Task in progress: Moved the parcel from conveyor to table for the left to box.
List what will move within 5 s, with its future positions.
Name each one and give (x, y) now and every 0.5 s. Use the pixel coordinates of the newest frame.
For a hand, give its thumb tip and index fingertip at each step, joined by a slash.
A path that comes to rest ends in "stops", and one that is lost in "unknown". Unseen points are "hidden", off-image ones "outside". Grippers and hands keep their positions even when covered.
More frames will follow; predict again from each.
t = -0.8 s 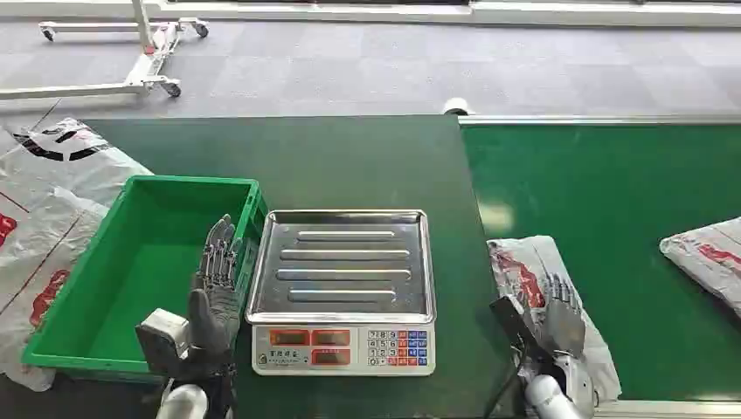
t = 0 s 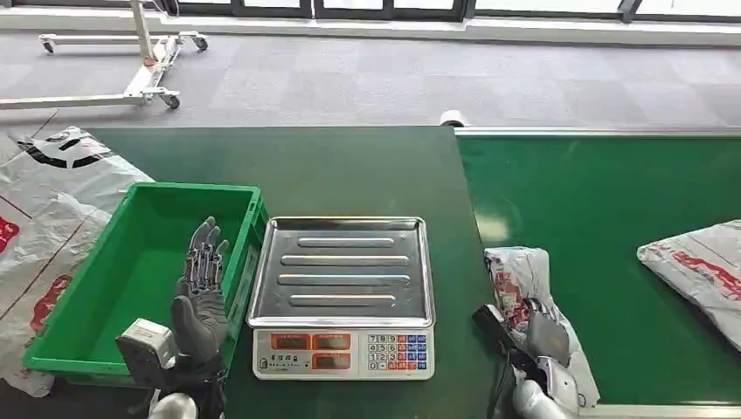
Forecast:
crumpled white parcel bag with red print: (540, 326) (543, 328) (543, 328) (543, 328) (540, 328) (536, 328) (546, 303) (568, 213) (484, 201) (411, 226) (365, 252)
flat white parcel bag with red print: (714, 280) (711, 280) (705, 281) (699, 284) (693, 285) (687, 286) (681, 286) (674, 286) (668, 286) (661, 286) (654, 286)
left robot hand: (179, 299)/(208, 219) (160, 306)/(189, 219) (160, 302)/(190, 215) (162, 299)/(193, 216) (165, 296)/(197, 215) (164, 297)/(197, 213) (159, 298)/(194, 210) (152, 301)/(190, 207) (156, 295)/(196, 205) (186, 284)/(220, 200) (207, 278)/(235, 206)
right robot hand: (516, 315)/(528, 300) (522, 229)/(550, 194) (433, 226)/(468, 175) (497, 286)/(529, 261) (523, 319)/(546, 300) (525, 325)/(540, 305) (540, 297)/(554, 278) (559, 211)/(582, 194) (489, 199)/(509, 172) (417, 214)/(428, 182) (359, 235)/(362, 196)

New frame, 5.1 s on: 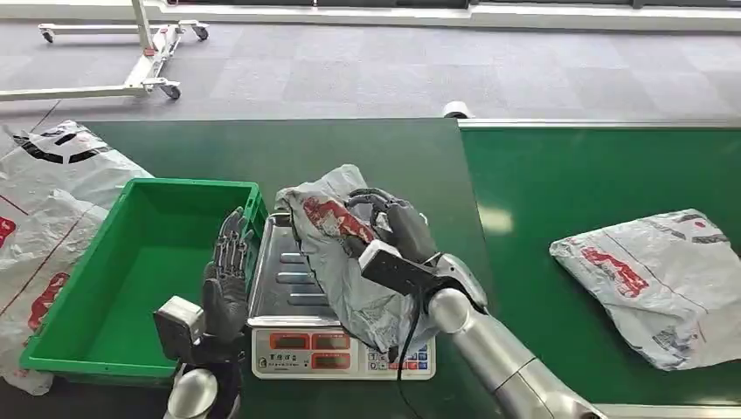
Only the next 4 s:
crumpled white parcel bag with red print: (358, 257) (361, 279) (361, 279) (361, 278) (343, 272) (313, 265) (255, 251) (198, 237) (141, 222)
flat white parcel bag with red print: (653, 286) (646, 286) (640, 286) (634, 286) (626, 285) (618, 284) (610, 282) (602, 281) (594, 280)
left robot hand: (211, 278)/(237, 208) (212, 286)/(232, 213) (318, 277)/(317, 205) (365, 275)/(357, 223) (337, 265)/(330, 232) (286, 248)/(278, 222) (254, 253)/(246, 209) (221, 258)/(214, 196) (189, 264)/(182, 183)
right robot hand: (348, 240)/(350, 199) (425, 181)/(440, 142) (508, 204)/(520, 168) (539, 228)/(551, 196) (539, 240)/(552, 212) (541, 245)/(556, 219) (544, 254)/(560, 228) (548, 263)/(563, 237) (551, 272)/(567, 247)

